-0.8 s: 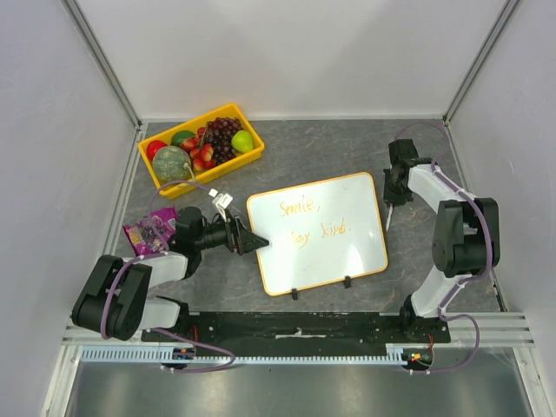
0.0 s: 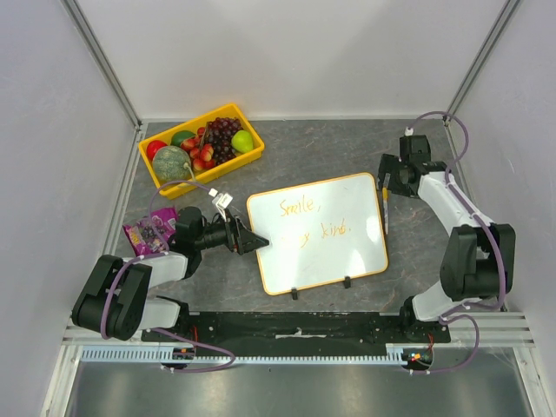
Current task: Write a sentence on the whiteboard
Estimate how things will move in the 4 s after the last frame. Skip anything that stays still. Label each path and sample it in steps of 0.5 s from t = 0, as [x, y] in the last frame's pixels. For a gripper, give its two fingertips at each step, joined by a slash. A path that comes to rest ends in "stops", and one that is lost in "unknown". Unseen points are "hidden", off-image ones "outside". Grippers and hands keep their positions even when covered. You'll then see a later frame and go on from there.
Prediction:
robot's left gripper: [258, 234]/[268, 241] [258, 234]/[268, 241] [256, 233]/[267, 240] [252, 230]/[264, 238] [245, 227]/[260, 234] [240, 225]/[257, 231] [232, 221]/[251, 226] [222, 221]/[242, 222] [215, 224]/[237, 224]
robot's right gripper: [381, 188]/[410, 194] [389, 174]/[419, 182] [396, 165]/[427, 175] [389, 166]/[419, 174] [373, 170]/[402, 175] [346, 175]/[375, 175] [334, 179]/[365, 177] [353, 186]/[386, 185] [368, 206]/[402, 205]

